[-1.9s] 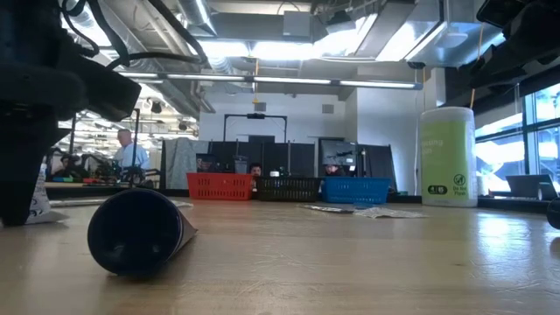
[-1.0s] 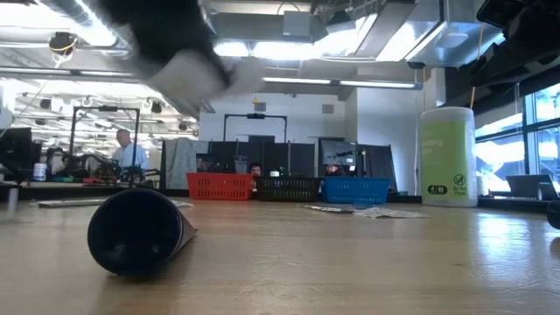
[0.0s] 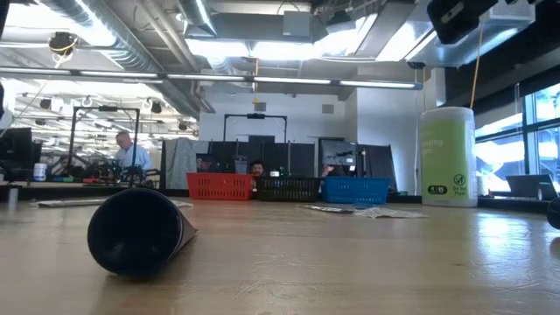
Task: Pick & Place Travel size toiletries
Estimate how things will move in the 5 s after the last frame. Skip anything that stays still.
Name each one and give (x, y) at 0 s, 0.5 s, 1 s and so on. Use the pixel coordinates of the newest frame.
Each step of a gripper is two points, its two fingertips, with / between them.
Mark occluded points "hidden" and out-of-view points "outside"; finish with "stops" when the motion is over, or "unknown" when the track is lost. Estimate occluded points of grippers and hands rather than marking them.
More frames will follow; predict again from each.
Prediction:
white toiletry tube: hidden (326, 27) (327, 31) (327, 29) (327, 27) (325, 35) (315, 67) (304, 98) (295, 127) (292, 145) (289, 163)
robot's left gripper: outside (362, 21)/(362, 21) (351, 33)/(351, 33) (352, 29)/(352, 29) (353, 27)/(353, 27) (353, 27)/(355, 28) (304, 3)/(316, 12) outside outside outside outside
robot's right gripper: outside outside/(394, 1) outside/(349, 17) (344, 11)/(342, 29) (343, 16)/(342, 22) (342, 20)/(342, 20) (336, 63)/(336, 63) (304, 90)/(304, 90) (299, 119)/(299, 119) (287, 141)/(287, 141) (294, 160)/(294, 160)

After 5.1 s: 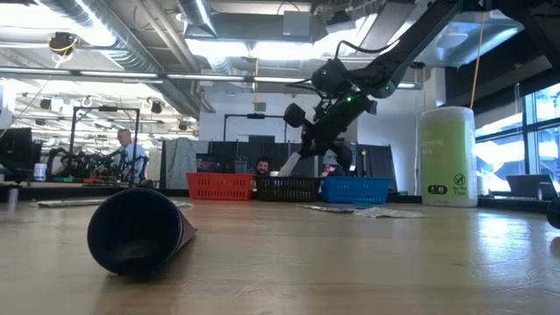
robot's right gripper: (295, 160)/(295, 160) (299, 164)/(299, 164) (296, 162)/(296, 162) (293, 160)/(299, 164) (289, 130)/(296, 137) (294, 76)/(295, 77) (320, 73)/(320, 74) (387, 105)/(387, 106) (441, 101)/(441, 101) (539, 62)/(539, 62) outside

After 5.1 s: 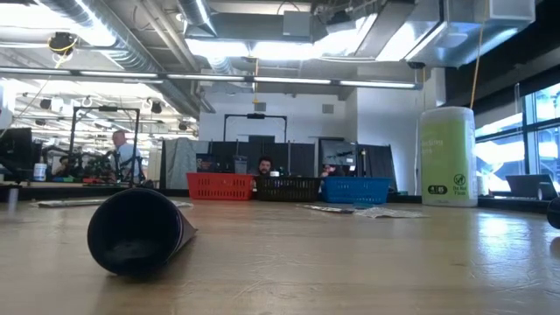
robot's left gripper: outside outside (211, 27)/(196, 15) outside outside outside outside (246, 43)/(244, 34) (238, 64)/(237, 58) (235, 52)/(234, 44) (236, 50)/(235, 42)
robot's right gripper: outside outside outside outside outside outside (551, 151)/outside (441, 150)/(464, 150) (340, 135)/(360, 143) (321, 191)/(343, 190) (321, 204)/(348, 202)

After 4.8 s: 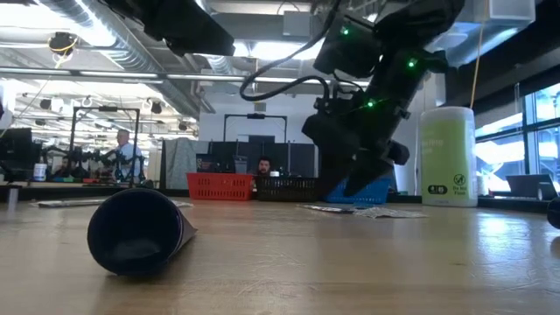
comb in clear wrapper: (328, 209) (326, 208) (323, 208) (325, 206) (332, 204) (334, 204) (330, 203) (320, 200) (314, 199) (305, 195) (304, 191)
robot's left gripper: (235, 52)/(234, 45) (236, 50)/(235, 42) (236, 50)/(235, 42) (236, 50)/(235, 42) (236, 51)/(234, 43) (226, 84)/(222, 82) (218, 170)/(208, 184) (262, 181)/(253, 198) (288, 185)/(282, 200) (293, 191)/(288, 207) (289, 200)/(284, 214)
robot's right gripper: (320, 195)/(346, 195) (322, 219)/(347, 215) (334, 220)/(344, 219) (337, 217)/(337, 217) (349, 196)/(349, 196) (349, 196)/(349, 196) (350, 195)/(350, 195) (340, 190)/(340, 190) (333, 186)/(333, 186) (322, 180)/(322, 180) (315, 175)/(315, 175)

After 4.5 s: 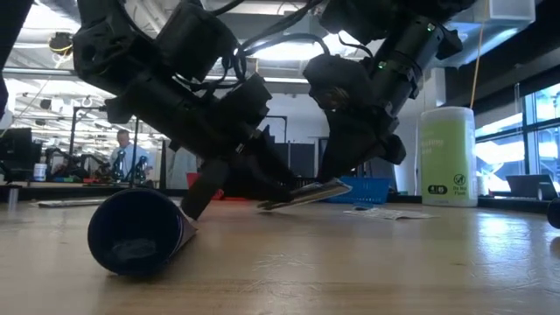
comb in clear wrapper: (305, 195) (304, 191) (302, 188) (301, 184) (291, 115) (285, 75) (283, 79) (300, 76) (336, 79) (347, 101) (344, 121)
robot's left gripper: (293, 191)/(288, 207) (289, 200)/(284, 214) (286, 208)/(285, 209) (284, 201)/(284, 202) (285, 115)/(284, 115) (281, 87)/(280, 86) (281, 87)/(281, 86) (283, 86)/(280, 81) (288, 101)/(285, 95) (285, 61)/(285, 50) (284, 42)/(283, 32)
robot's right gripper: (322, 180)/(322, 180) (315, 175)/(315, 175) (311, 170)/(311, 170) (321, 97)/(328, 110) (345, 63)/(346, 77) (327, 41)/(330, 60) (327, 52)/(327, 53) (328, 53)/(329, 54) (370, 55)/(371, 55) (362, 90)/(362, 90) (357, 110)/(358, 111)

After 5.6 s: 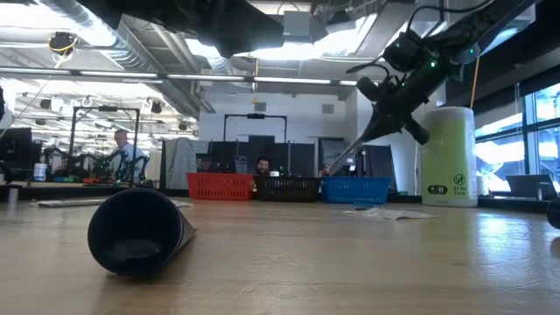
comb in clear wrapper: (347, 154) (352, 169) hidden hidden hidden hidden hidden hidden hidden hidden hidden
robot's left gripper: (284, 42)/(283, 32) (284, 42)/(283, 32) (284, 42)/(283, 32) (284, 42)/(283, 32) (284, 42)/(283, 32) (284, 42)/(283, 31) (284, 42)/(283, 31) (275, 49)/(273, 38) (221, 57)/(212, 39) (156, 72)/(119, 57) (152, 95)/(88, 84)
robot's right gripper: (362, 142)/(363, 142) (358, 164)/(359, 164) (355, 161)/(362, 167) (356, 155)/(366, 161) (337, 133)/(344, 138) (324, 109)/(325, 109) (336, 90)/(337, 91) (414, 96)/(414, 96) (464, 77)/(464, 78) (453, 70)/(453, 75) (450, 62)/(450, 73)

